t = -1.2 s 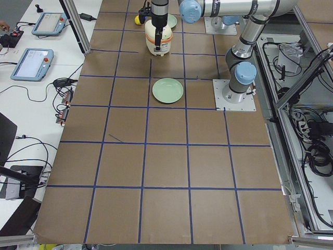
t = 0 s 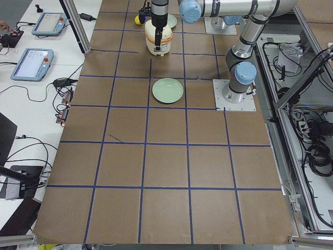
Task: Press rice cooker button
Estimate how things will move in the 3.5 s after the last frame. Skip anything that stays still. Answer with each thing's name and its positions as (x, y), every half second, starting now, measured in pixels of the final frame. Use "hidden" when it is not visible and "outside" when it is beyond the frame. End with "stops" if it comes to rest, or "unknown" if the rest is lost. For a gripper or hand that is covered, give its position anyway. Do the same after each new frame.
white rice cooker lid: (159, 29) (159, 29) (159, 29) (159, 29) (159, 29) (161, 27) (166, 24) (170, 20)

